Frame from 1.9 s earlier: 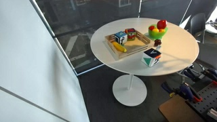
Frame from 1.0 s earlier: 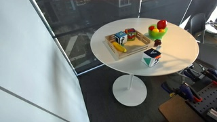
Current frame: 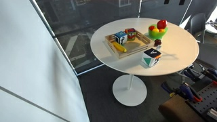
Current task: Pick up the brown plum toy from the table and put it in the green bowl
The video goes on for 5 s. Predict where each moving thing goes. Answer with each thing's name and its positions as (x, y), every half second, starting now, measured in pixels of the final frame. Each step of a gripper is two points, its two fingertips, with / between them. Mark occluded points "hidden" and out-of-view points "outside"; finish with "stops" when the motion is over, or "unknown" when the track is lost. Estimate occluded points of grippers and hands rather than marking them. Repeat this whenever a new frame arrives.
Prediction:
gripper: (182, 5)/(167, 4) (178, 14)/(163, 15) (180, 17)/(166, 20) (175, 19)/(162, 22) (176, 19)/(162, 21) (175, 20)/(162, 22) (172, 27)/(160, 30) (172, 33)/(160, 36) (169, 36)/(158, 38) (168, 36)/(157, 39) (166, 38)/(156, 40)

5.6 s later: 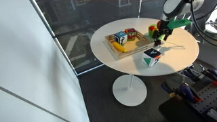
brown plum toy: (158, 43) (158, 43) (160, 40) (162, 33) (162, 26) (162, 26) (162, 28) stops
gripper: (164, 41)/(155, 43) (162, 43)/(156, 44) (163, 41)/(157, 43) (165, 34)/(159, 35) (166, 27)/(159, 28) (165, 27)/(159, 27) (167, 28)/(157, 29) (168, 28)/(157, 29) (170, 27)/(159, 28) (173, 28)/(161, 29) (176, 29)/(165, 32)

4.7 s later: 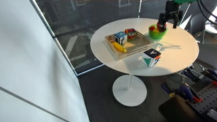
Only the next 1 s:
gripper: (174, 28)/(163, 30) (177, 29)/(166, 32) (181, 25)/(170, 29)

